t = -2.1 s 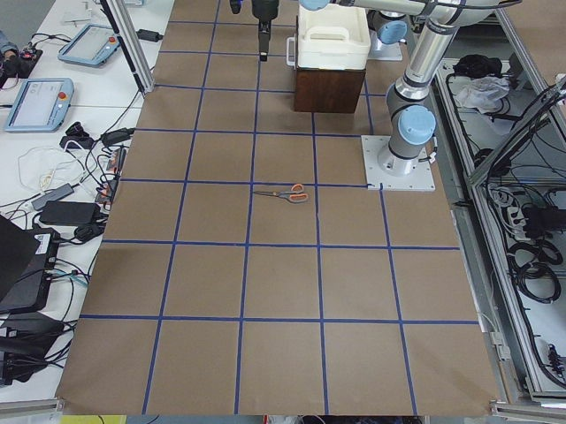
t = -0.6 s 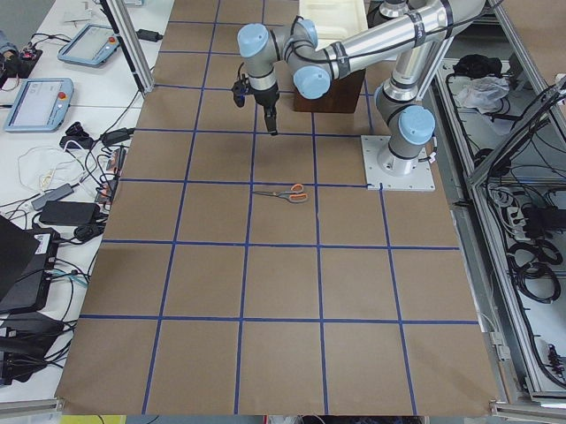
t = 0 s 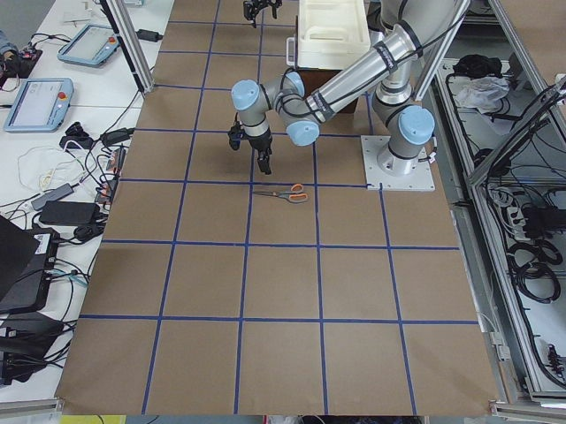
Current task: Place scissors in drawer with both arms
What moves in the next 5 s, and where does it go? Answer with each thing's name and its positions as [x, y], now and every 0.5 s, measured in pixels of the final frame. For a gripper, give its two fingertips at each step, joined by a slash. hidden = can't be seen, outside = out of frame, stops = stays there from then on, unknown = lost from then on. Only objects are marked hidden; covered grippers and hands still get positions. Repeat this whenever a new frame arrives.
orange-handled scissors: [285, 193] [285, 193] [285, 193] [285, 193] [285, 193] [285, 193] [285, 193] [285, 193] [284, 193] [282, 181] [277, 161]
robot's left gripper: [270, 172]/[270, 153] [271, 191]/[272, 172] [274, 198]/[275, 178] [276, 200]/[276, 181] [276, 200]/[276, 182] [277, 201]/[277, 185] [278, 200]/[278, 189] [278, 198]/[278, 191] [278, 197]/[278, 192] [270, 190]/[270, 184] [264, 165]/[266, 159]
robot's right gripper: [256, 26]/[274, 18] [258, 44]/[278, 37] [260, 54]/[280, 46] [265, 57]/[284, 48] [271, 59]/[290, 50] [274, 60]/[292, 50] [273, 61]/[292, 51] [273, 62]/[291, 53] [274, 64]/[292, 54] [269, 66]/[287, 56] [262, 65]/[281, 57]

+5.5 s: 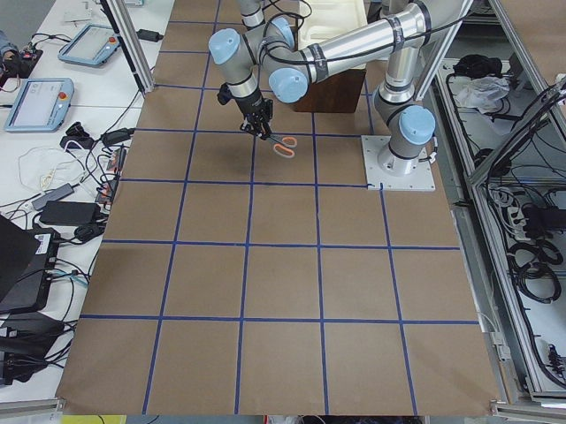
orange-handled scissors: [273, 140] [271, 115] [272, 91] [282, 72] [286, 63] [287, 62] [287, 62] [285, 62] [281, 62] [276, 62] [272, 64]
wooden drawer with white handle: [307, 57] [300, 57] [293, 57] [286, 57] [280, 57] [276, 57] [274, 57] stops
robot's left gripper: [264, 137]/[269, 132] [261, 121]/[265, 116] [257, 89]/[259, 84] [270, 71]/[270, 65] [277, 66]/[276, 61] [277, 66]/[277, 61] [278, 65]/[278, 60] [275, 66]/[275, 61] [267, 64]/[267, 59] stops
robot's right gripper: [259, 64]/[277, 56] [252, 65]/[271, 57] [246, 63]/[265, 56] [240, 64]/[259, 57] [237, 63]/[256, 56] [233, 64]/[252, 57] [230, 64]/[249, 58] [228, 64]/[247, 58] [228, 60]/[247, 54] [231, 48]/[251, 41] [234, 23]/[251, 15]

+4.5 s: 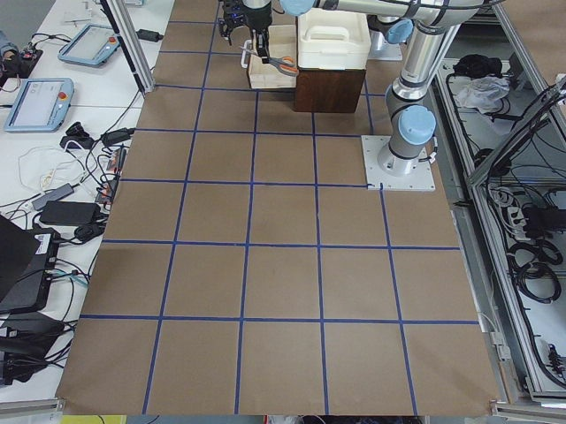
orange-handled scissors: [276, 62] [272, 64] [269, 67] [264, 63] [265, 57] [271, 51] [275, 49] [277, 51] [278, 56] [279, 60] [279, 61]
robot's left gripper: [266, 64]/[266, 59] [264, 65]/[268, 61] [261, 63]/[268, 60] [258, 54]/[265, 53] [259, 47]/[266, 47] [267, 40]/[274, 40] [271, 40]/[277, 39] [274, 42]/[280, 42] [276, 44]/[282, 44] [275, 45]/[286, 43] [270, 39]/[289, 37]
robot's right gripper: [231, 47]/[251, 41] [234, 23]/[251, 15] outside outside outside outside outside outside outside outside outside

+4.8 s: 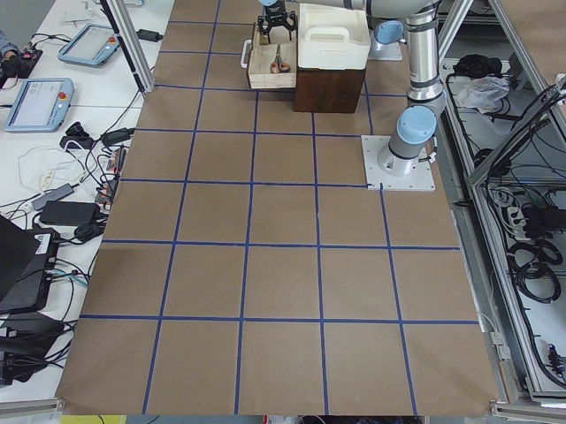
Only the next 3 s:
robot's left gripper: [271, 43]/[290, 40] [262, 32]/[282, 30] [247, 21]/[267, 16] [246, 38]/[260, 27] [260, 53]/[266, 39] [265, 56]/[267, 40] [264, 58]/[265, 41]

